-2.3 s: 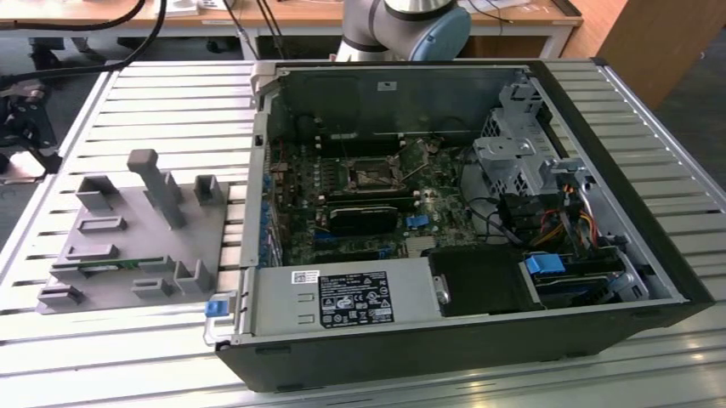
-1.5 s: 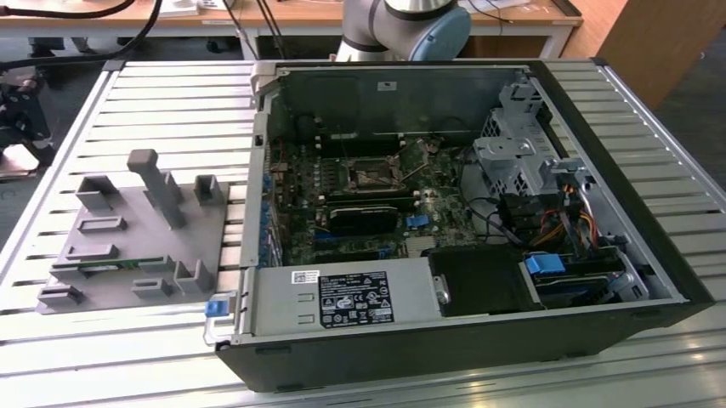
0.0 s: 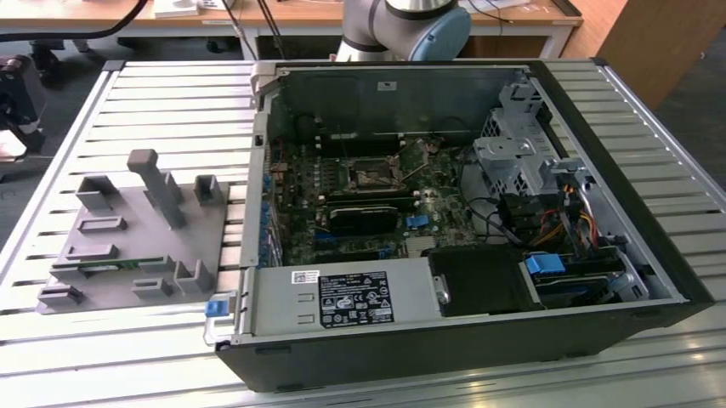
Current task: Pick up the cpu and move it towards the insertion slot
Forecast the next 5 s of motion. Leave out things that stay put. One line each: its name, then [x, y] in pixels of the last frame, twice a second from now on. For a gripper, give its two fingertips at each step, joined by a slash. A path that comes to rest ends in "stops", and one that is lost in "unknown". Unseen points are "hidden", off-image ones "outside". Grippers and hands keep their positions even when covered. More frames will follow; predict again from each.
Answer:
square metallic CPU: [1, 145] [0, 140] [0, 135] [0, 130] [3, 128] [6, 126] [17, 126] [29, 126] [41, 126] [54, 125] [67, 125]
gripper: [33, 146]/outside [28, 140]/outside [23, 134]/outside [17, 127]/outside [25, 126]/outside [37, 126]/outside [49, 126]/outside [60, 125]/[11, 127] [73, 125]/[24, 127] [86, 124]/[38, 126] [98, 124]/[49, 126]

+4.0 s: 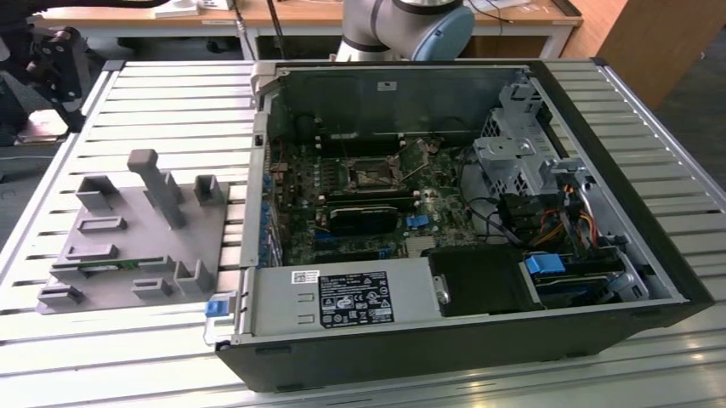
square metallic CPU: [41, 126] [54, 125] [67, 125] [80, 125] [92, 125] [103, 125] [115, 125] [127, 125] [140, 124] [152, 123] [162, 122]
gripper: [73, 125]/[24, 127] [86, 124]/[38, 126] [98, 124]/[49, 126] [108, 124]/[60, 126] [119, 123]/[72, 125] [130, 123]/[83, 125] [142, 123]/[95, 125] [154, 122]/[107, 124] [165, 122]/[119, 124] [177, 122]/[131, 124] [188, 121]/[143, 123]

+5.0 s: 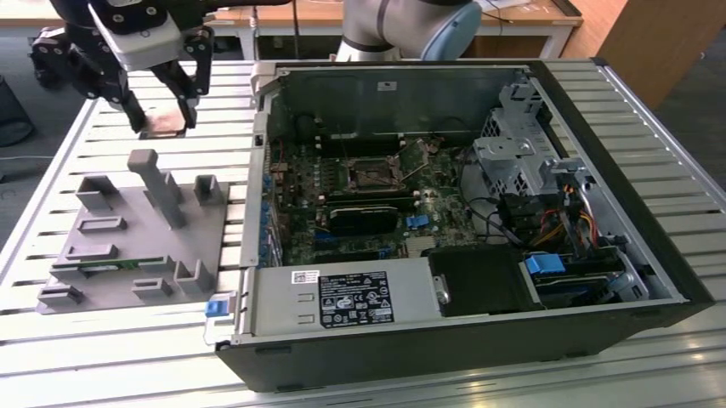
square metallic CPU: [162, 122] [174, 122] [186, 122] [198, 121] [210, 120] [218, 120] [225, 119] [230, 118] [234, 117] [241, 115] [248, 112]
gripper: [188, 121]/[143, 123] [200, 121]/[155, 123] [211, 121]/[166, 122] [222, 120]/[178, 122] [233, 120]/[189, 122] [242, 119]/[199, 121] [250, 119]/[207, 121] [254, 118]/[211, 120] [258, 118]/[215, 118] [264, 116]/[221, 116] [270, 113]/[228, 114]

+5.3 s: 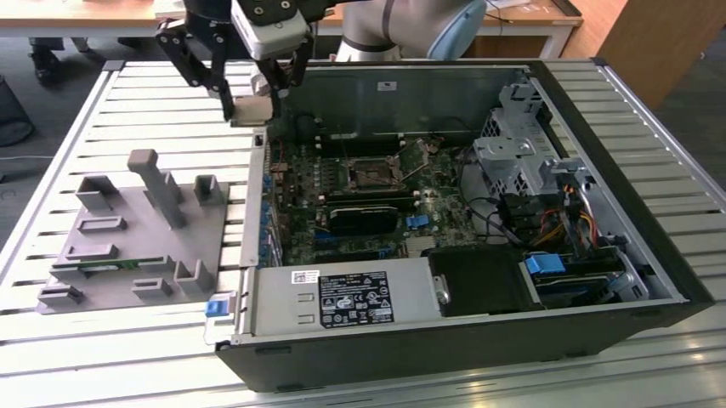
square metallic CPU: [252, 110] [257, 109] [263, 107] [270, 104] [276, 102] [281, 100] [288, 97] [294, 95] [299, 94] [304, 91] [310, 89]
gripper: [274, 112]/[232, 112] [279, 110]/[238, 110] [285, 107]/[244, 107] [290, 105]/[250, 105] [296, 103]/[256, 103] [301, 101]/[262, 101] [307, 99]/[268, 98] [313, 97]/[274, 96] [318, 95]/[280, 94] [324, 93]/[286, 92] [328, 91]/[291, 90]

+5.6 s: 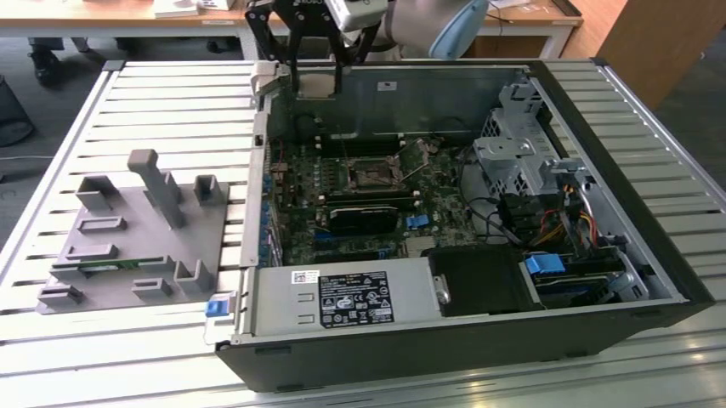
square metallic CPU: [316, 86] [322, 84] [327, 82] [333, 80] [338, 78] [345, 77] [352, 76] [359, 76] [364, 76] [369, 76] [373, 76]
gripper: [334, 88]/[298, 87] [339, 86]/[303, 85] [344, 83]/[308, 82] [349, 82]/[313, 80] [355, 80]/[320, 79] [361, 79]/[326, 79] [369, 78]/[334, 78] [376, 78]/[341, 78] [384, 78]/[350, 77] [391, 78]/[357, 77] [394, 78]/[360, 77]

